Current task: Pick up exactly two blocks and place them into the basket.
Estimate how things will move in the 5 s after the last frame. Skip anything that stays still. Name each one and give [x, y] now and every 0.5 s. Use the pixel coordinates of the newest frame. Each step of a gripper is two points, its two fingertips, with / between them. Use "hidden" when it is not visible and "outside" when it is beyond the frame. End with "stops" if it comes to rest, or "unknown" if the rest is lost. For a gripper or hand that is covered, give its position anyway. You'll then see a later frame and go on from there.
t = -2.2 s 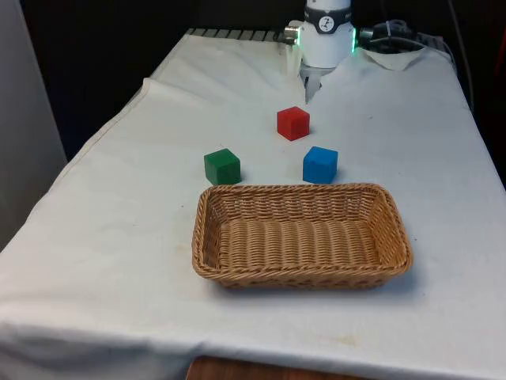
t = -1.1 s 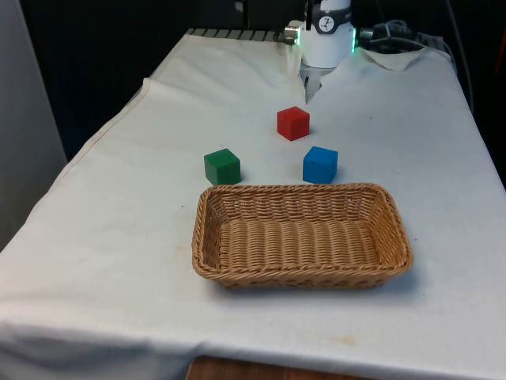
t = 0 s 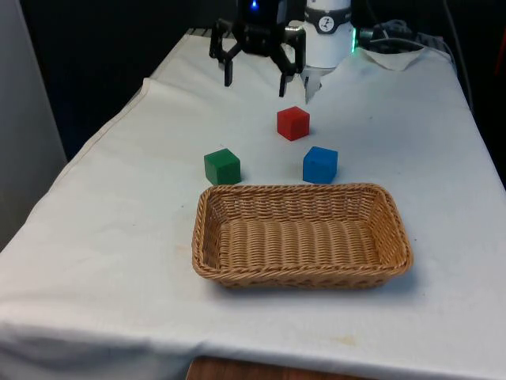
green cube: [222, 168] [222, 168] [222, 168] [222, 168] [222, 168] [225, 168] [226, 167] [227, 167] [224, 167] [223, 157] [222, 143]
black two-finger gripper: [227, 86]/[281, 97] [215, 102]/[267, 114] [199, 125]/[249, 136] [199, 143]/[247, 153] [204, 158]/[251, 167] [206, 157]/[250, 171] [205, 157]/[249, 169] [203, 161]/[249, 171] [207, 167]/[242, 174] [206, 156]/[240, 164] [205, 143]/[240, 152]

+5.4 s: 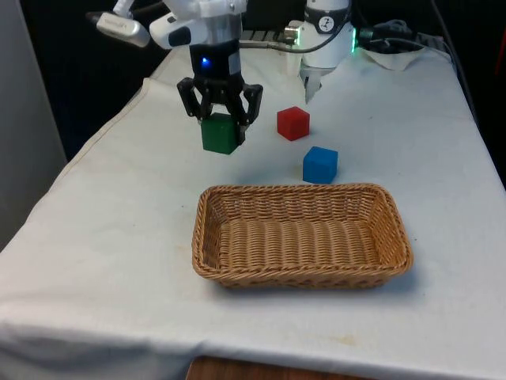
green cube: [221, 133] [236, 125] [250, 148] [258, 178] [257, 200] [257, 222] [257, 226] stops
black two-finger gripper: [203, 132]/[240, 142] [218, 127]/[258, 135] [232, 149]/[272, 158] [238, 177]/[280, 186] [232, 194]/[282, 204] [227, 211]/[285, 221] [239, 189]/[299, 198] [254, 157]/[316, 164] [270, 124]/[334, 131] [283, 118]/[346, 123] [291, 125]/[351, 129]

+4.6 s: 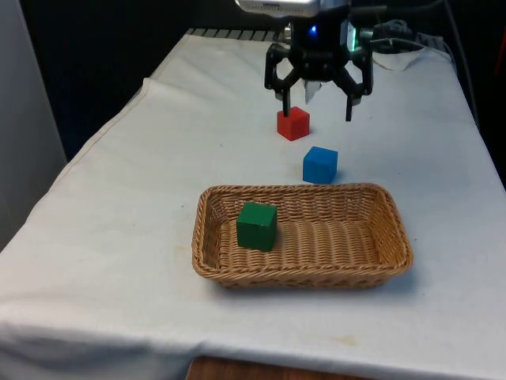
blue cube: [320, 165] [320, 165] [320, 165] [320, 165] [320, 165] [320, 165] [316, 165] [317, 156] [320, 148] [324, 149] [333, 175]
black two-finger gripper: [286, 116]/[348, 121] [293, 127]/[352, 131] [296, 133]/[352, 137] [295, 142]/[347, 147] [292, 150]/[343, 156] [289, 161]/[340, 169] [297, 166]/[332, 171] [300, 158]/[333, 162] [302, 150]/[338, 154] [305, 152]/[343, 156] [313, 177]/[352, 181]

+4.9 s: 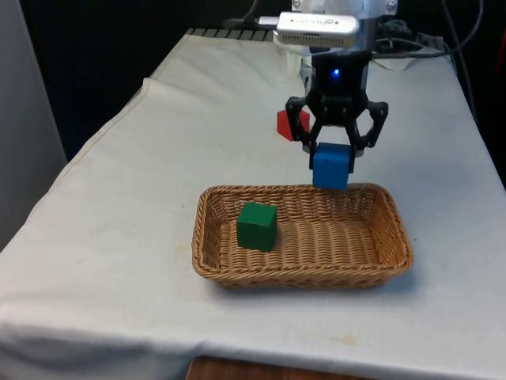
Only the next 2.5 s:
blue cube: [331, 166] [338, 210] [336, 216] [334, 222] stops
black two-finger gripper: [311, 168]/[351, 173] [319, 211]/[358, 217] [314, 199]/[365, 205] [310, 186]/[371, 194] [310, 161]/[375, 167] [311, 140]/[376, 145]

